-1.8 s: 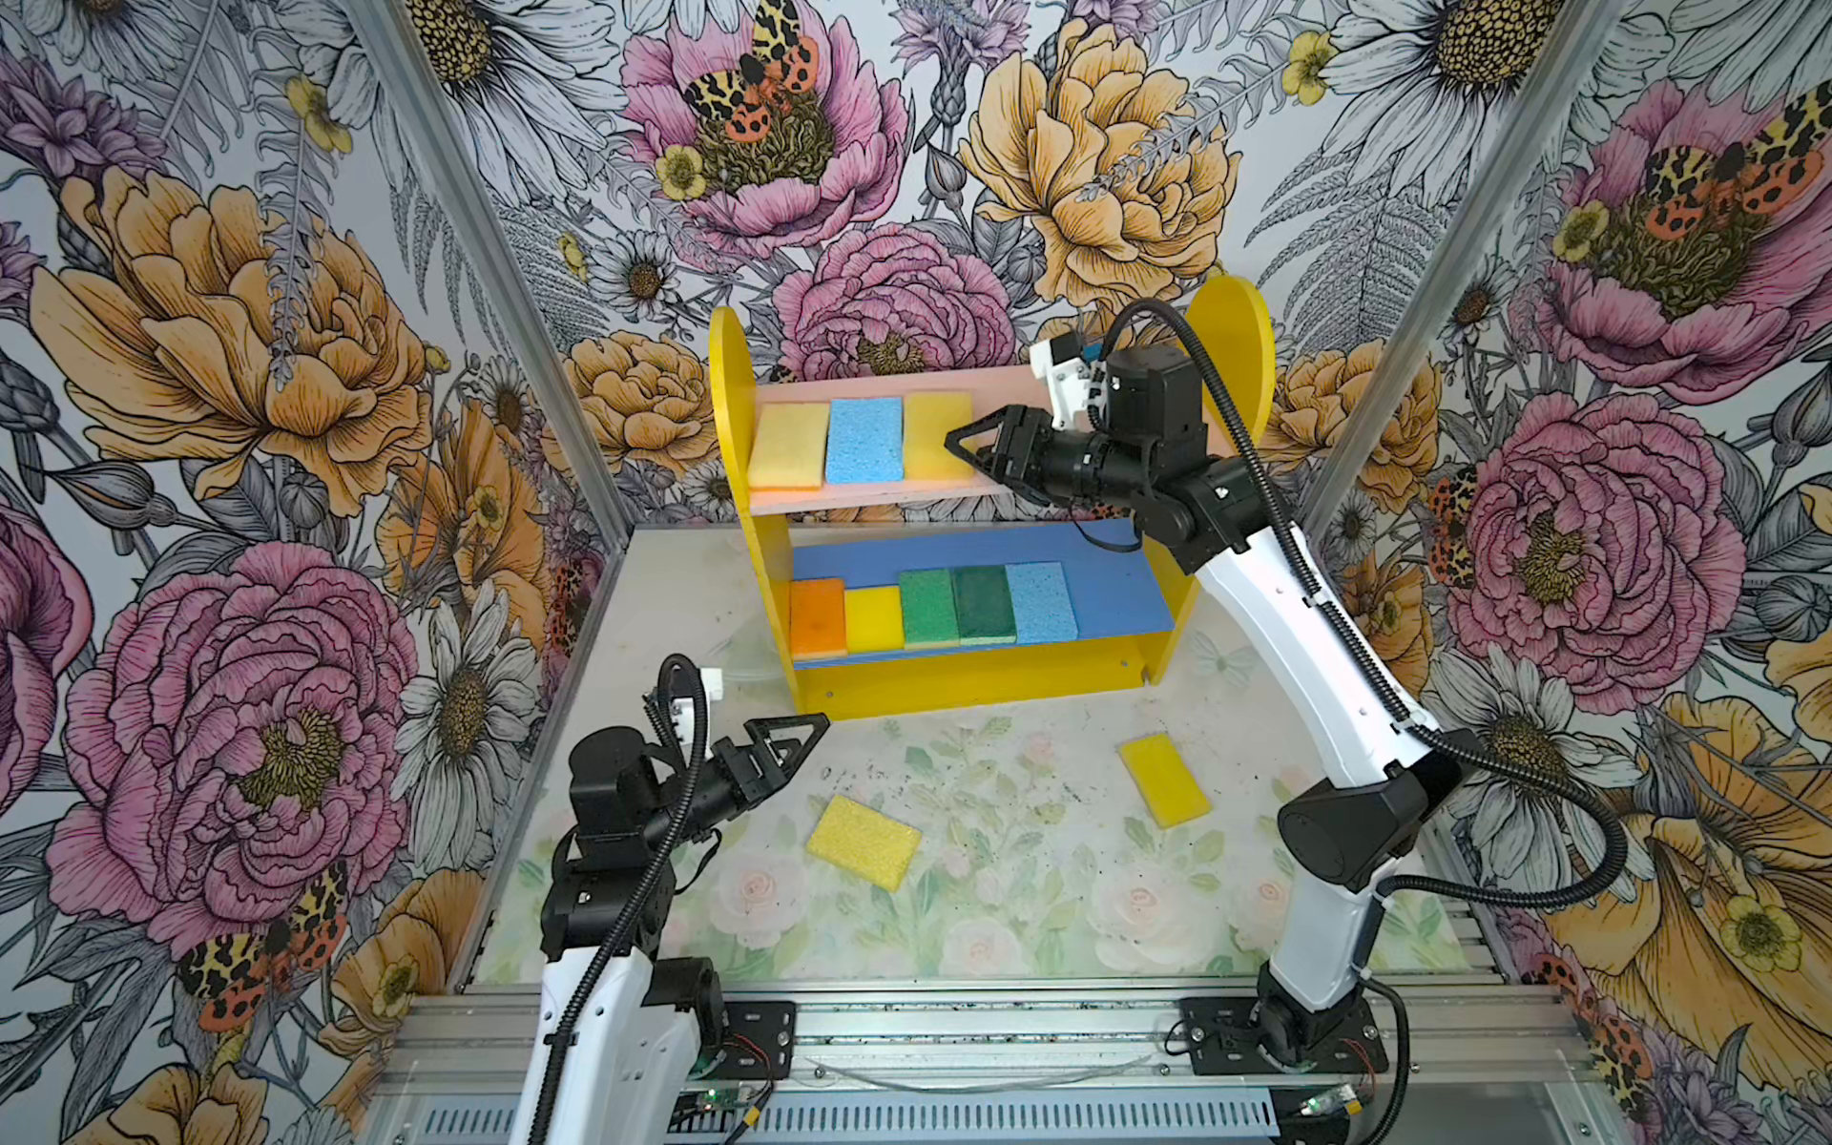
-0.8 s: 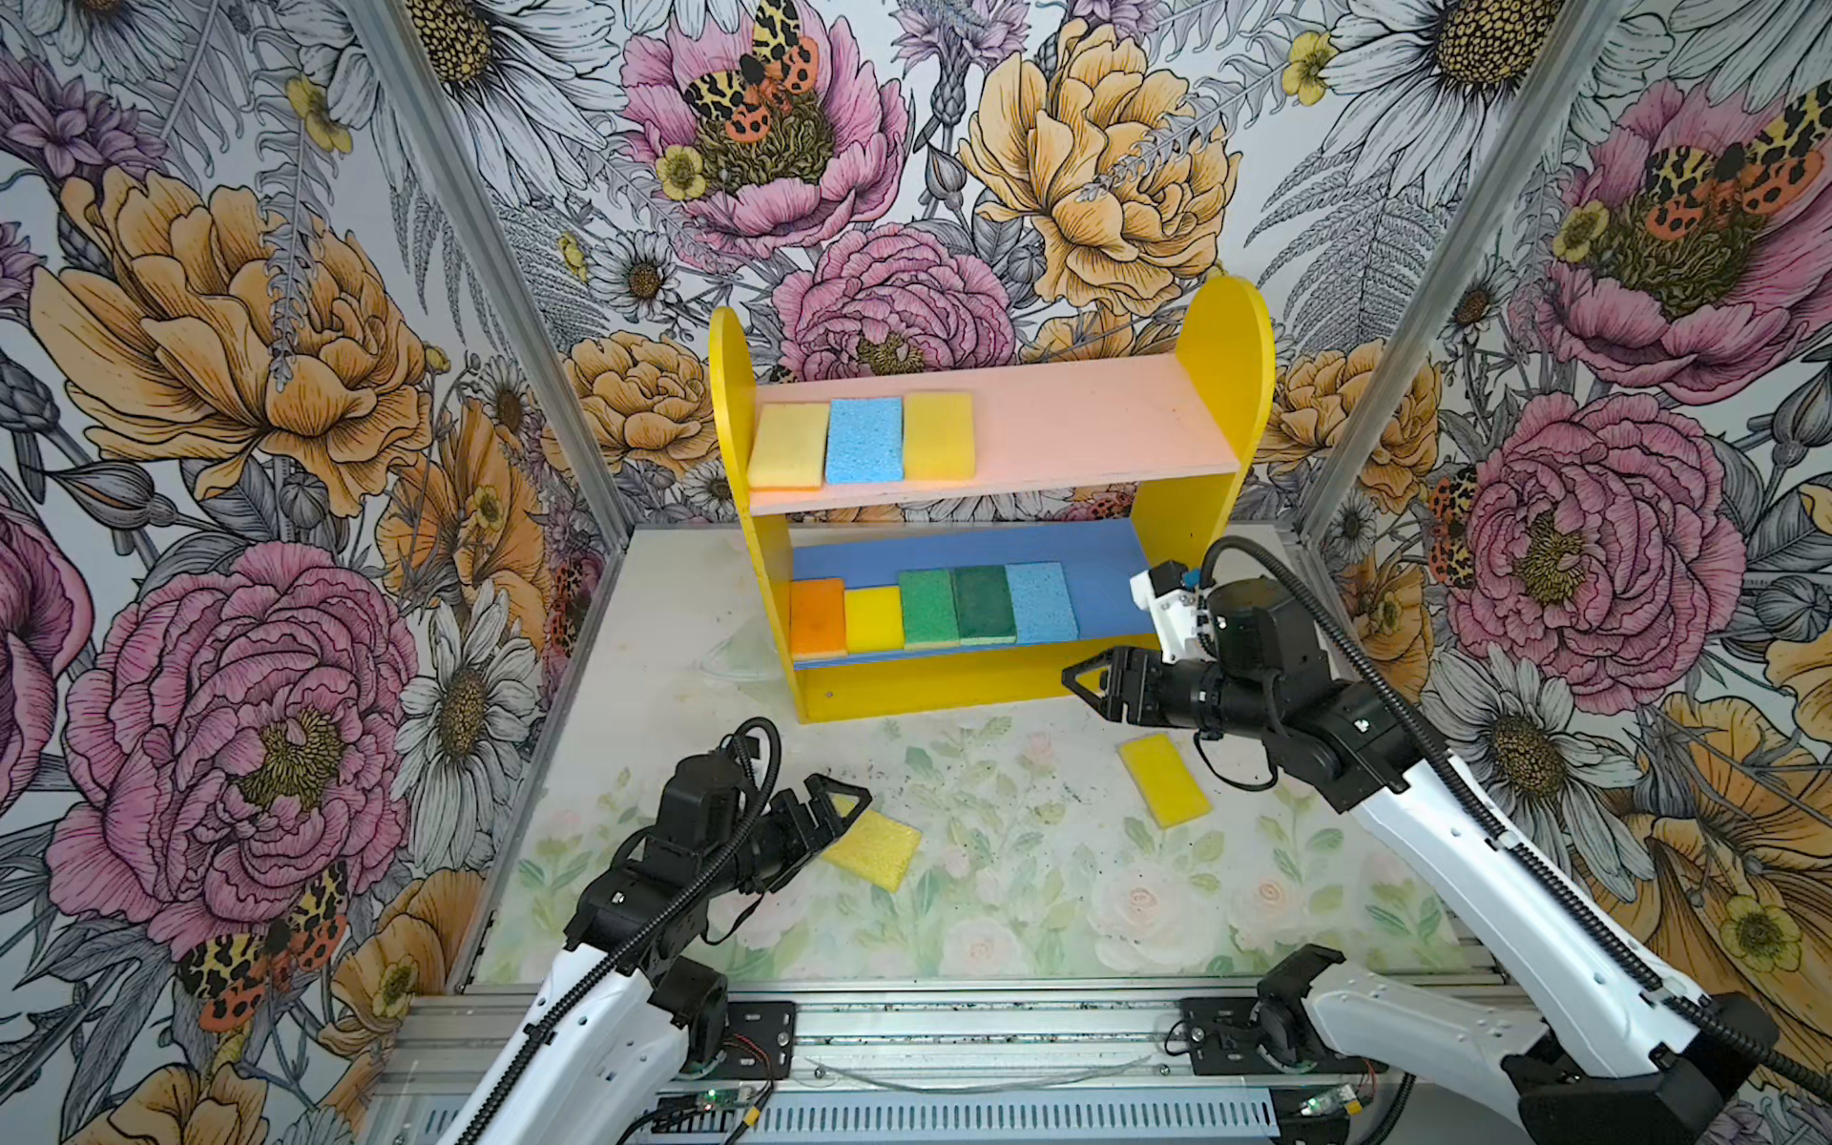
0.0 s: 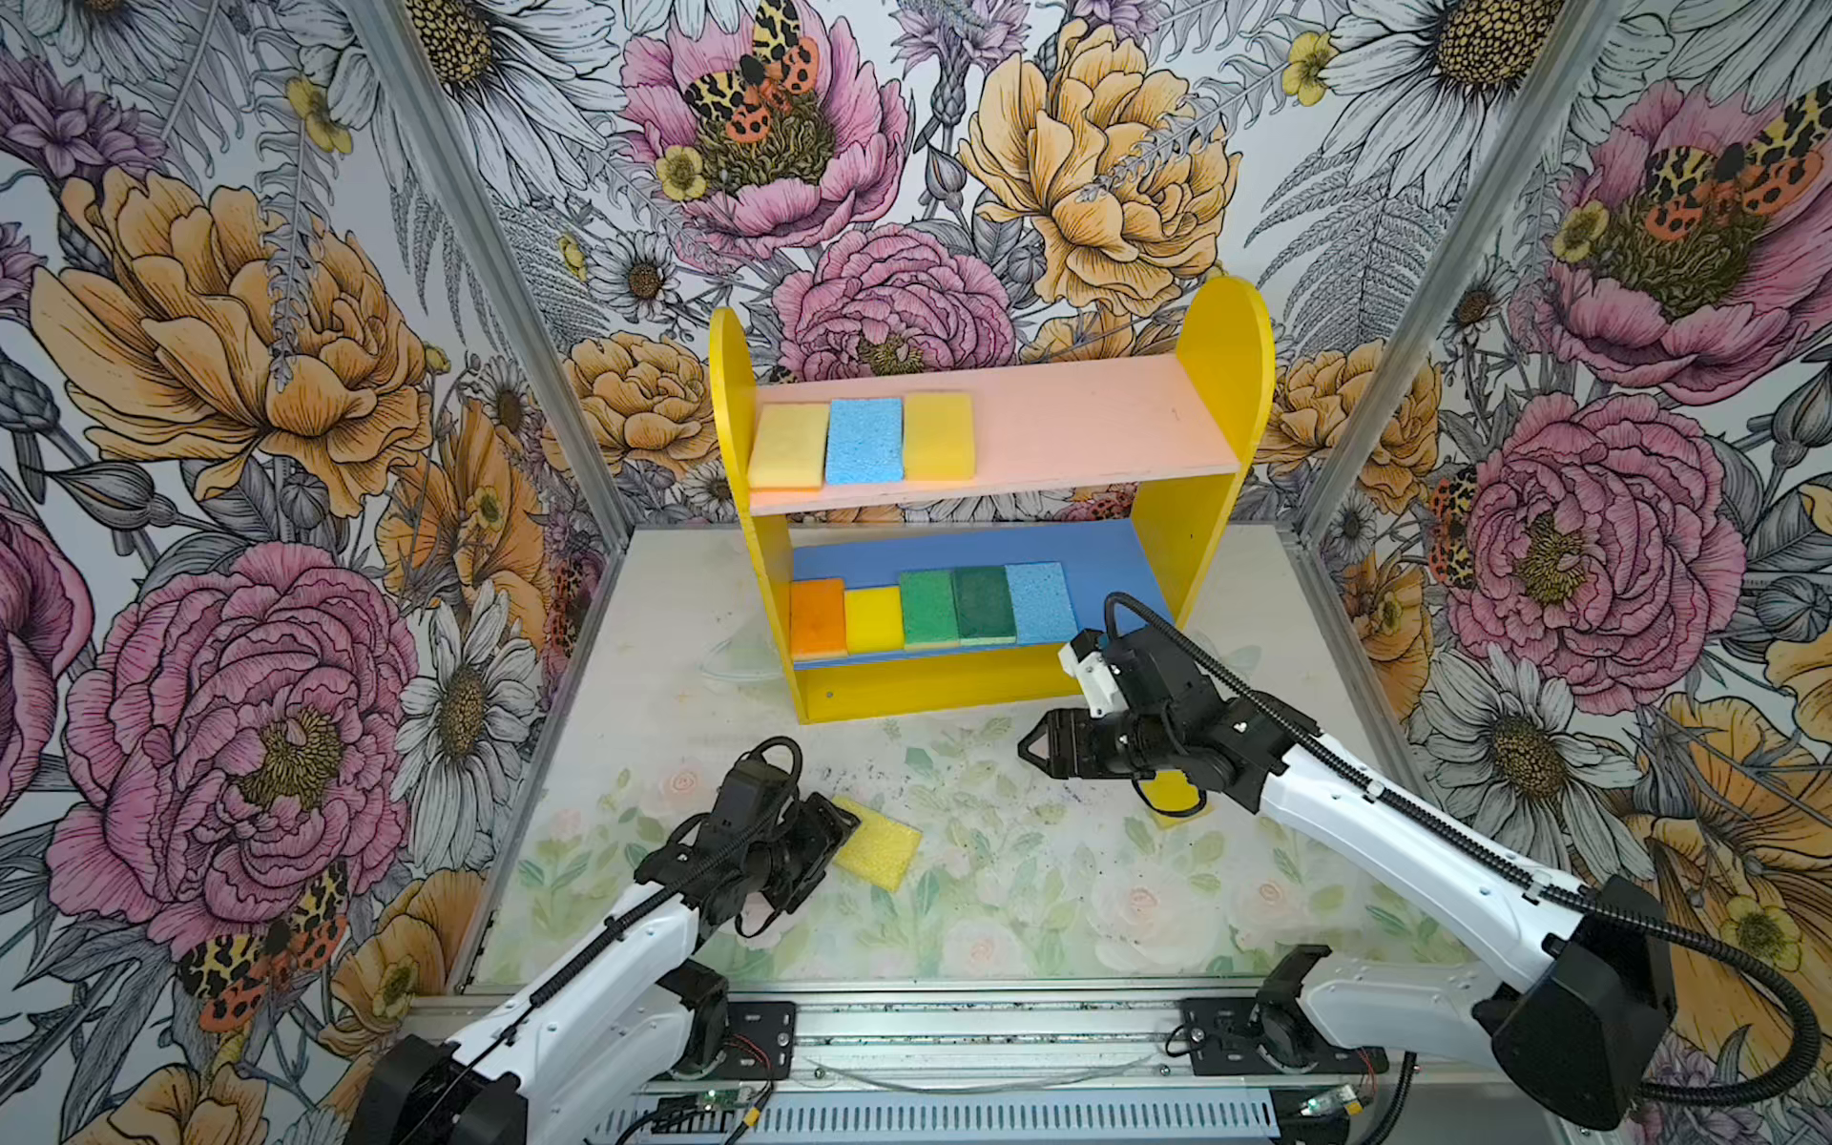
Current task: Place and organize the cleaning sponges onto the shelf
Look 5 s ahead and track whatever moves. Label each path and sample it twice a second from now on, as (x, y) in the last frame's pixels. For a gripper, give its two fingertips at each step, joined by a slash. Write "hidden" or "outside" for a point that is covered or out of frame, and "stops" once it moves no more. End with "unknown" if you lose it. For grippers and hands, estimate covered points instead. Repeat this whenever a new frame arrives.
pale yellow porous sponge: (862, 842) (888, 831) (925, 784) (930, 776) (930, 770) (945, 741) (999, 554) (1020, 418) (1033, 397) (1033, 404) (1025, 409)
robot's left gripper: (823, 868)/(857, 821) (856, 831)/(858, 829) (895, 775)/(896, 774) (897, 770)/(899, 769) (898, 762)/(899, 762) (861, 761)/(901, 735) (734, 733)/(797, 716) (738, 727)/(805, 717) (762, 728)/(824, 720) (776, 730)/(836, 725) (777, 730)/(838, 725)
robot's right gripper: (1021, 749)/(1060, 750) (1010, 742)/(1048, 744) (971, 772)/(1007, 773) (948, 790)/(975, 787) (955, 790)/(965, 790) (972, 766)/(974, 766) (1009, 611)/(1011, 610) (1039, 436)/(1040, 437) (1066, 422)/(1068, 423) (1049, 434)/(1050, 435) (1041, 440)/(1042, 441)

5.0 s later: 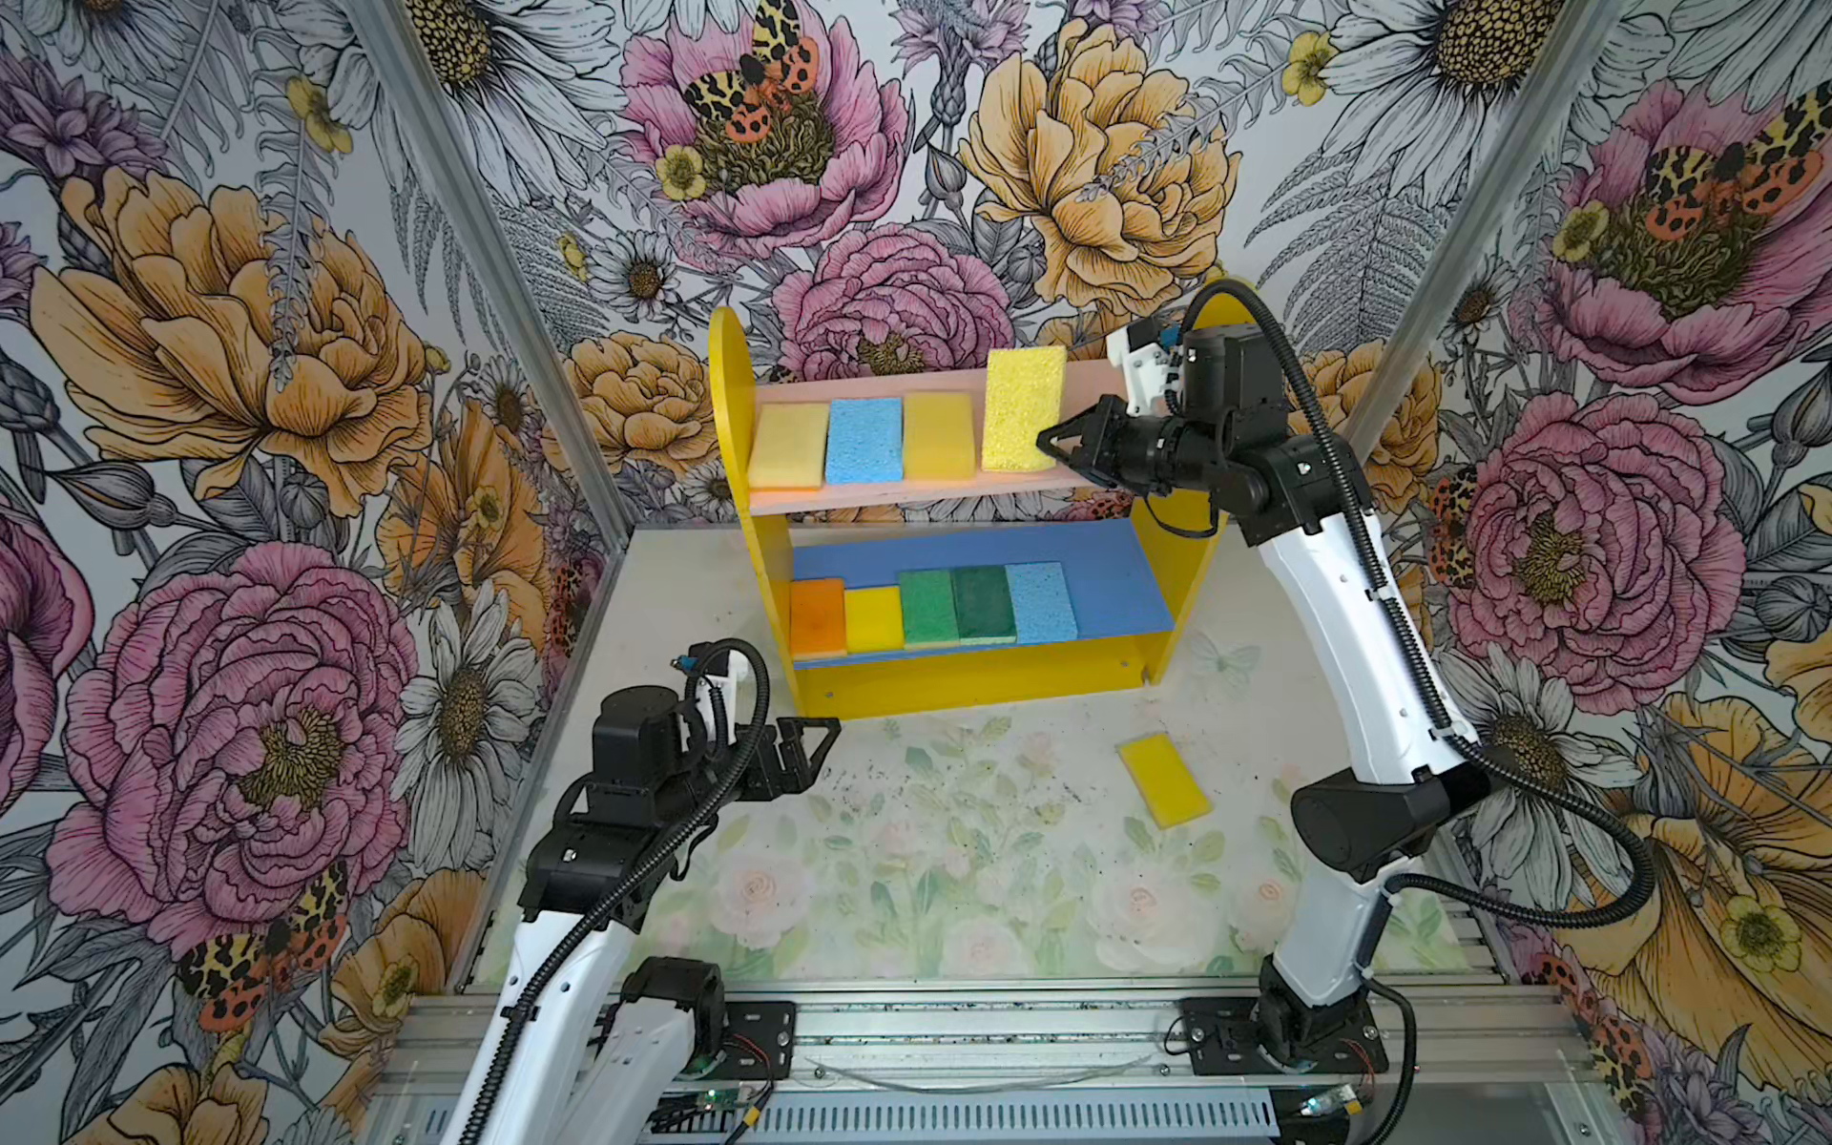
robot's left gripper: (777, 730)/(838, 725) (779, 731)/(839, 726) (775, 730)/(836, 725) (775, 730)/(836, 725) (774, 729)/(835, 725) (774, 729)/(835, 725) (774, 729)/(835, 725) (796, 736)/(855, 737) (828, 754)/(884, 761) stops
robot's right gripper: (1041, 440)/(1042, 441) (1028, 435)/(1051, 447) (1051, 435)/(1085, 448) (1053, 424)/(1092, 436) (1025, 415)/(1061, 427) (1009, 412)/(1045, 423) (1034, 410)/(1071, 422) (1106, 564)/(1152, 567) (1109, 750)/(1160, 755) (1150, 777)/(1204, 798) (1168, 767)/(1215, 794)

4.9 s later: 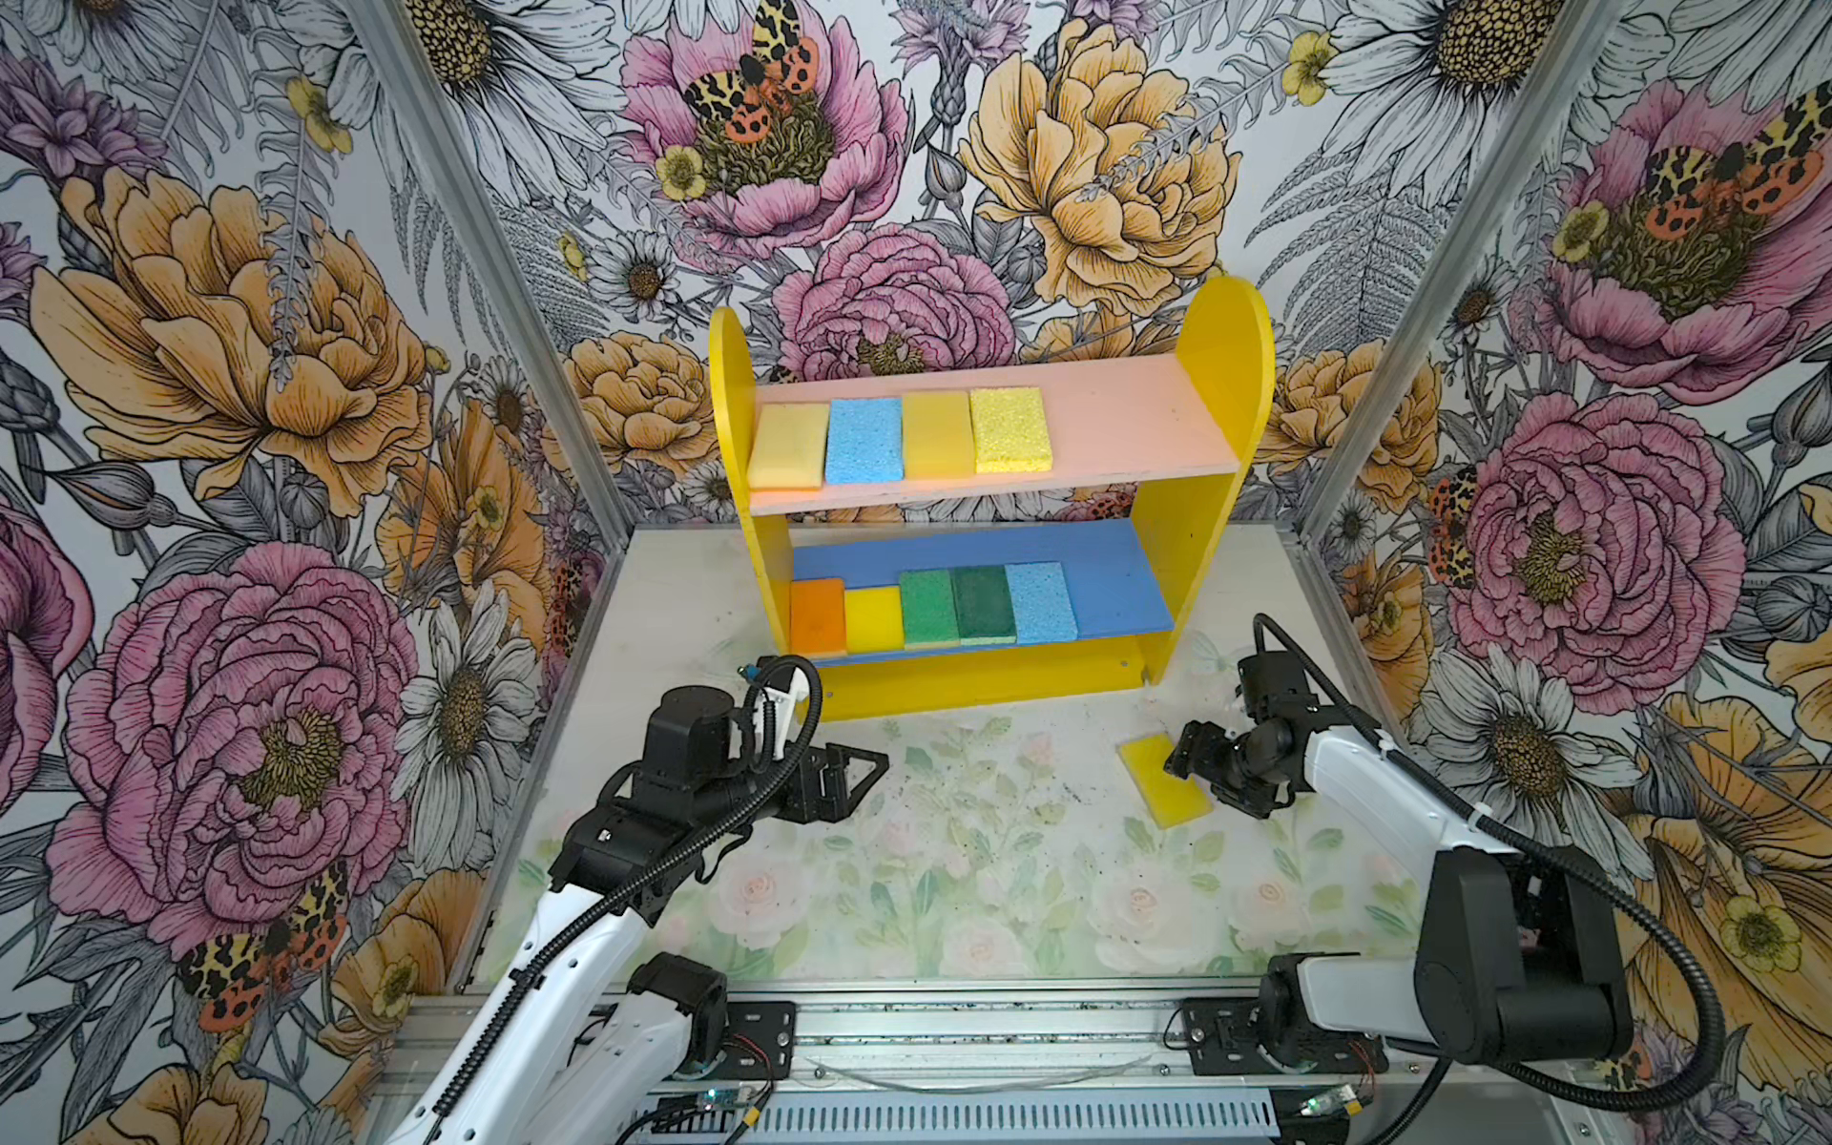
bright yellow smooth sponge: (1165, 779) (1160, 779) (1151, 779) (1148, 779) (1123, 776) (1065, 778) (1005, 779) (938, 776) (906, 775) (883, 774) (865, 773)
robot's left gripper: (830, 755)/(886, 762) (833, 759)/(890, 762) (854, 785)/(895, 758) (858, 792)/(894, 759) (853, 793)/(883, 758) (847, 797)/(875, 759) (845, 795)/(873, 757) (854, 790)/(877, 758) (864, 780)/(876, 766) (859, 759)/(861, 757) (846, 747)/(847, 745)
robot's right gripper: (1168, 767)/(1218, 794) (1156, 756)/(1192, 777) (1160, 760)/(1176, 768) (1157, 766)/(1163, 769) (1139, 768)/(1140, 768) (1078, 763)/(1079, 763) (1019, 764)/(1019, 764) (957, 768)/(958, 768) (906, 772)/(907, 772) (892, 780)/(910, 787) (896, 796)/(902, 798)

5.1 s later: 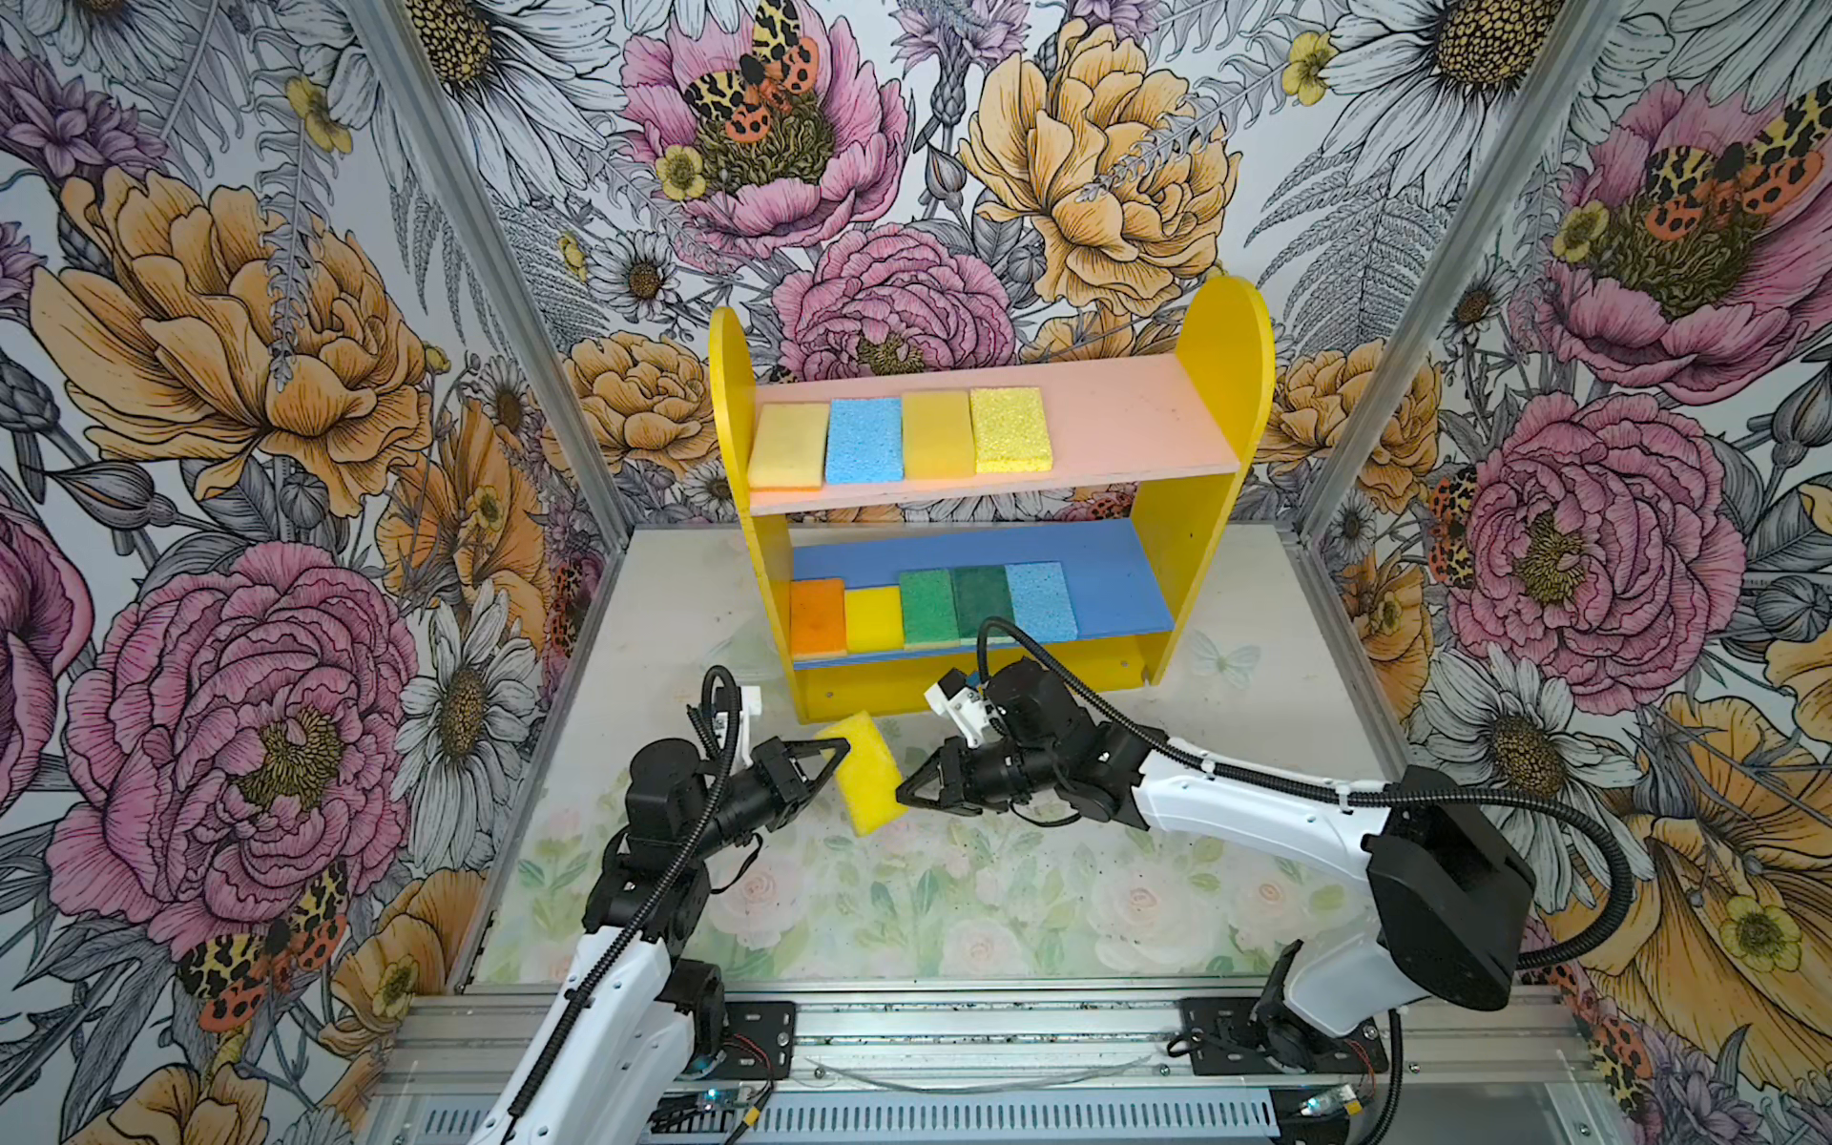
bright yellow smooth sponge: (865, 773) (870, 760) (893, 740) (919, 737) (915, 733) (951, 579) (1045, 424) (1096, 421) (1087, 427) stops
robot's left gripper: (845, 747)/(847, 744) (826, 773)/(851, 740) (810, 777)/(839, 744) (778, 794)/(813, 747) stops
robot's right gripper: (897, 797)/(900, 798) (902, 791)/(903, 791) (922, 765)/(923, 765) (971, 756)/(972, 756) (950, 783)/(950, 783) (989, 627)/(990, 627) (1093, 455)/(1094, 455) (1139, 457)/(1141, 458) (1124, 451)/(1134, 455) (1113, 444)/(1141, 453) (1048, 418)/(1075, 425)

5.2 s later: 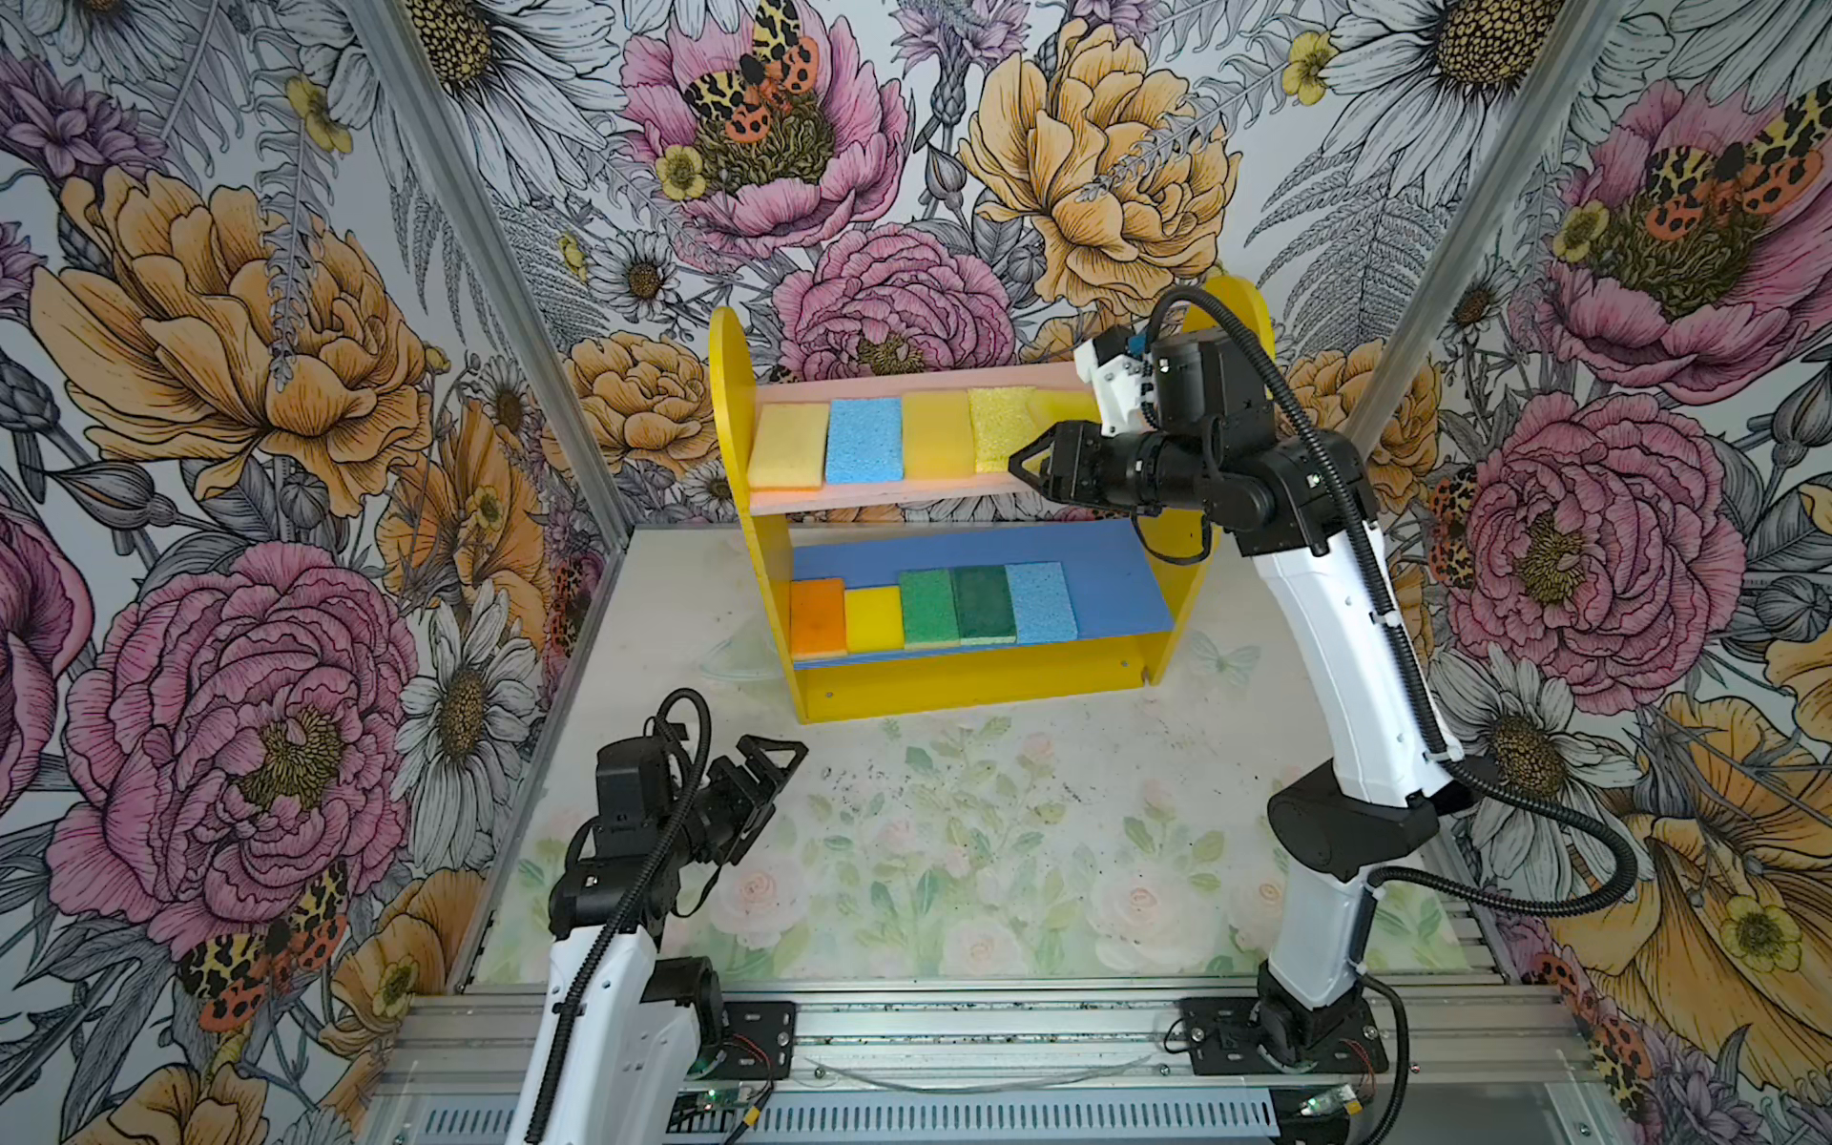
robot's right gripper: (1016, 461)/(1044, 466) (1018, 468)/(1049, 473) (1033, 443)/(1062, 449) (1045, 470)/(1074, 473) (1034, 469)/(1063, 472) (1029, 457)/(1057, 462) (1040, 413)/(1069, 419) (1030, 410)/(1057, 420) (1027, 398)/(1056, 410) (1081, 392)/(1115, 406) (1067, 409)/(1102, 424)

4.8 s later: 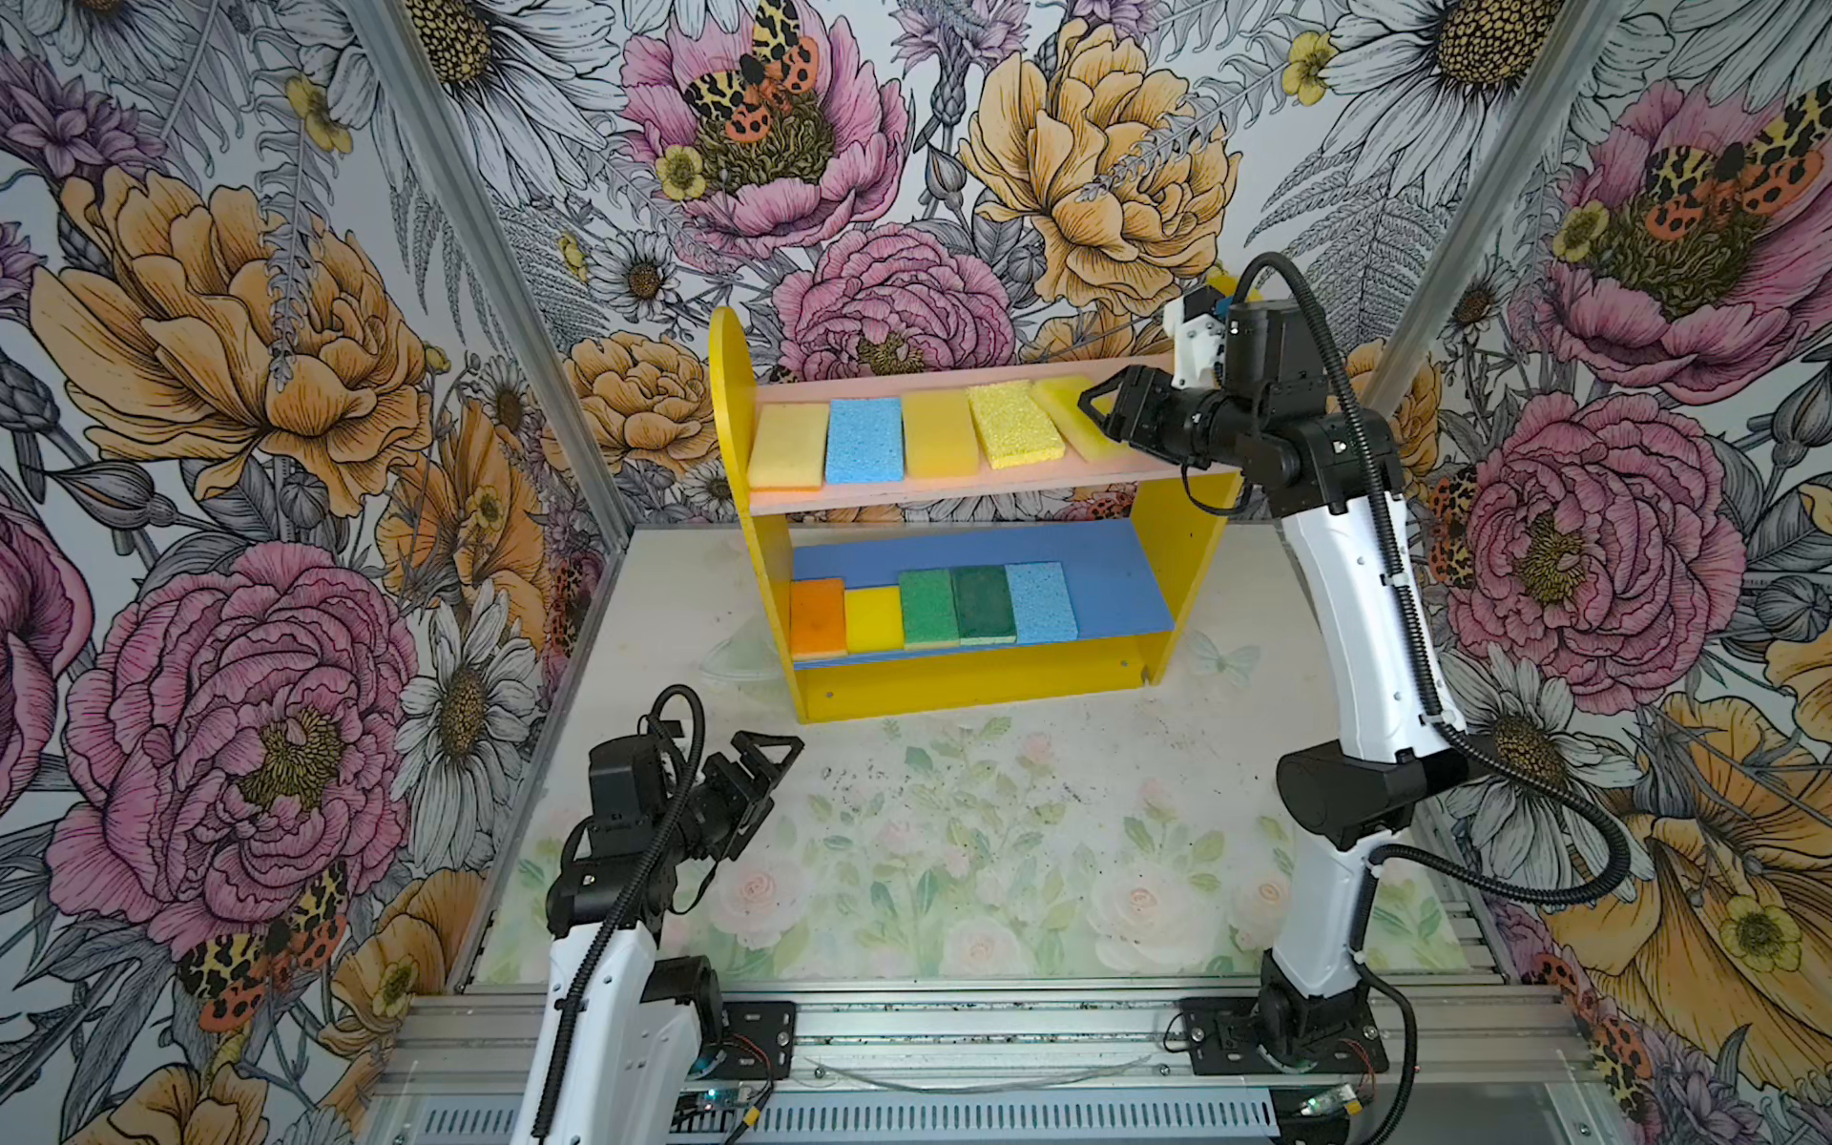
robot's left gripper: (771, 798)/(799, 743) (770, 797)/(799, 743) (770, 797)/(798, 743) (773, 786)/(799, 735) (776, 781)/(801, 733) (776, 781)/(801, 733) (776, 781)/(801, 733) (776, 781)/(801, 733) (762, 780)/(791, 730) (714, 793)/(750, 730) (632, 752)/(686, 691)
robot's right gripper: (1082, 400)/(1116, 414) (1042, 421)/(1079, 433) (1054, 413)/(1092, 425) (1051, 452)/(1086, 461) (1054, 500)/(1089, 511) (1071, 474)/(1106, 488) (1069, 449)/(1103, 463) (1086, 493)/(1123, 503) (1112, 697)/(1151, 707) (1195, 747)/(1233, 778) (1265, 653)/(1325, 687)

